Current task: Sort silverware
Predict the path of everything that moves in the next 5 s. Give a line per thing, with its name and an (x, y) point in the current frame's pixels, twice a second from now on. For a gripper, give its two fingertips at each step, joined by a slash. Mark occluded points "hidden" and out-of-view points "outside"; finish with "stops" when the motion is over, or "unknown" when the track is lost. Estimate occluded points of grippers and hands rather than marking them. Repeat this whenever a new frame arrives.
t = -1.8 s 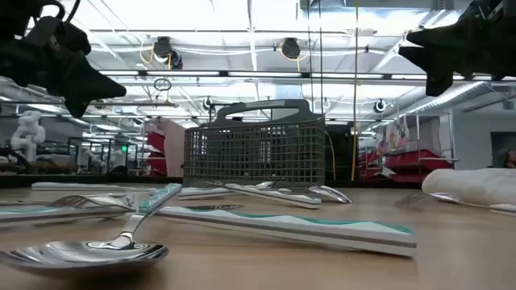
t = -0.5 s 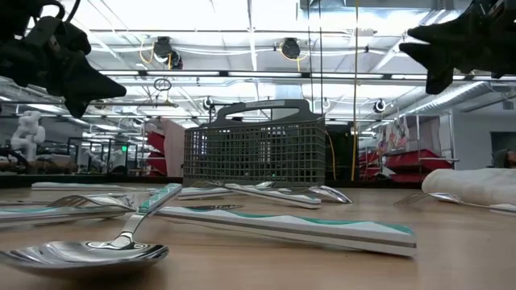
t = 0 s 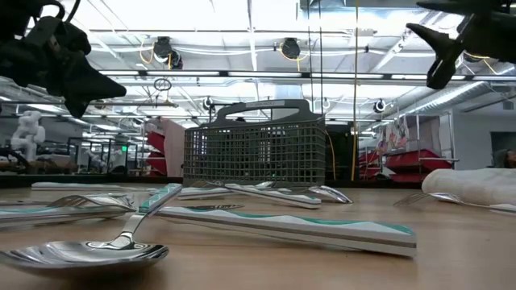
fork with white and teal handle: (469, 204) (469, 204) (469, 204) (469, 204) (469, 204) (469, 204) (469, 204) (469, 204) (461, 203) (367, 134) (312, 79)
robot's left gripper: (123, 93)/(123, 92) (131, 73)/(131, 72) (130, 26)/(129, 24) outside outside outside outside outside outside outside outside
robot's right gripper: (416, 5)/(407, 23) (404, 33)/(400, 48) (404, 34)/(401, 49) (410, 14)/(405, 30) outside (496, 63)/(495, 88) (455, 173)/(495, 189) (436, 235)/(475, 231) (450, 231)/(451, 230) (326, 112)/(326, 112) (307, 24)/(307, 24)

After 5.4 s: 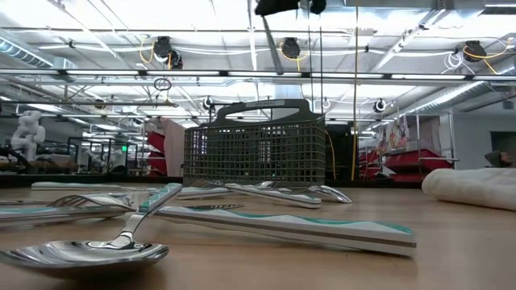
fork with white and teal handle: (268, 35) (312, 58) (286, 63) (275, 100) (266, 128) (263, 122) (271, 104) (286, 96) (293, 119) (288, 144) (280, 150)
gray cutlery basket: (255, 147) (255, 147) (255, 147) (257, 147) (259, 148) (263, 150) stops
robot's left gripper: outside outside outside outside outside outside outside outside (144, 2)/(145, 1) (150, 8)/(151, 7) (116, 87)/(116, 85)
robot's right gripper: (258, 13)/(258, 13) (319, 38)/(319, 38) (276, 39)/(276, 39) (238, 92)/(238, 92) (259, 114)/(259, 114) (270, 121)/(270, 121) (262, 63)/(262, 63) (282, 87)/(282, 87) (289, 108)/(291, 109) (286, 96)/(297, 100) (305, 66)/(315, 73)

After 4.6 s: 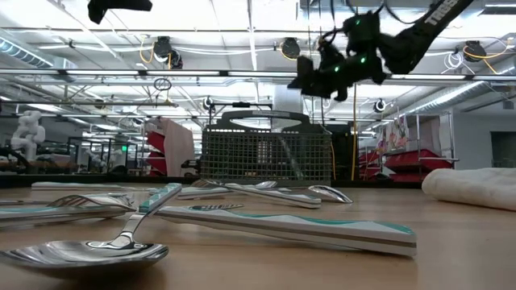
knife with white and teal handle: (95, 187) (95, 187) (95, 187) (99, 187) (100, 187) (104, 187) (145, 186) (153, 186) (153, 186) (159, 186) (166, 187)
robot's left gripper: (152, 12)/(152, 10) (111, 99)/(111, 97) (109, 156)/(109, 154) (109, 178)/(109, 177) (112, 202)/(111, 202) (141, 175)/(141, 175) (166, 152)/(166, 152) (161, 175)/(158, 174) (158, 200)/(155, 202) (167, 192)/(167, 192) (184, 162)/(185, 162)
robot's right gripper: (289, 86)/(300, 91) (310, 62)/(320, 69) (324, 48)/(332, 57) (327, 53)/(335, 61) (328, 55)/(336, 64) (328, 55)/(336, 64) (328, 56)/(336, 65) (333, 68)/(342, 76) stops

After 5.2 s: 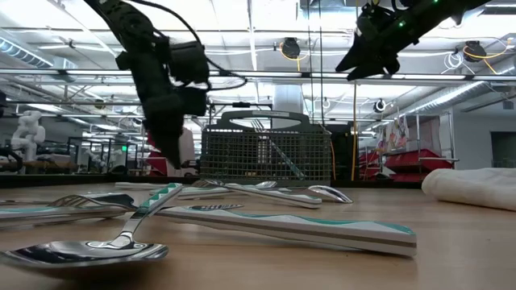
knife with white and teal handle: (168, 187) (168, 187) (171, 182) (189, 159) (207, 135) (220, 112) (217, 92) (217, 95) (221, 113) (224, 131) (226, 139)
robot's left gripper: (178, 168)/(177, 167) (174, 173)/(171, 173) (166, 203)/(161, 206) (170, 198)/(170, 199) (186, 173)/(186, 173) (229, 94)/(230, 94) (220, 73)/(221, 73) (224, 106)/(224, 106) (224, 116)/(229, 115) (224, 110)/(232, 108) (207, 11)/outside
robot's right gripper: (335, 72)/(345, 79) (336, 74)/(346, 81) (337, 75)/(347, 82) (337, 75)/(347, 82) (337, 75)/(347, 82) (337, 75)/(347, 82) (337, 74)/(347, 82) (336, 74)/(347, 83) (336, 74)/(347, 83) (336, 74)/(347, 83) (318, 94)/(328, 106)

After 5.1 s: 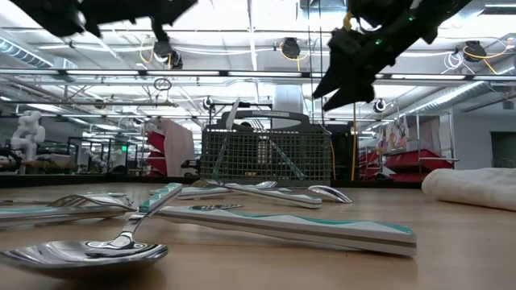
knife with white and teal handle: (244, 192) (244, 192) (244, 192) (244, 192) (253, 191) (264, 186) (276, 176) (291, 160) (318, 132) (278, 90) (246, 81)
utensil with white and teal handle: (261, 193) (261, 193) (261, 193) (261, 193) (265, 193) (267, 192) (264, 190) (256, 187) (244, 193) stops
spoon with white and teal handle: (300, 193) (300, 193) (300, 193) (300, 193) (305, 192) stops
spoon with white and teal handle: (223, 188) (223, 188) (223, 188) (223, 188) (229, 188) (234, 187) stops
robot's right gripper: (310, 97)/(319, 109) (273, 116)/(273, 119) (272, 165)/(260, 159) (257, 183)/(247, 175) (274, 205)/(269, 200) (283, 205)/(283, 205) (282, 181)/(282, 181) (292, 161)/(292, 161) (335, 128)/(335, 128) (279, 78)/(279, 78) (249, 81)/(249, 81)

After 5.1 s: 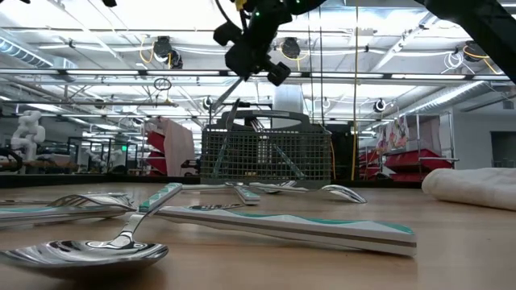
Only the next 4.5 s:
knife with white and teal handle: (240, 81) (238, 82) (236, 87) (233, 90) (229, 92) (222, 110) (216, 125) (210, 141) stops
robot's left gripper: outside outside outside outside outside outside outside outside outside (152, 1)/outside
robot's right gripper: (246, 78)/(246, 78) (240, 82)/(240, 82) (238, 85)/(238, 85) (235, 87)/(235, 87) (230, 89)/(230, 89) (226, 104)/(226, 103) (232, 107)/(222, 99) (253, 75)/(253, 65) (302, 121)/(306, 121) (378, 117)/(380, 123)

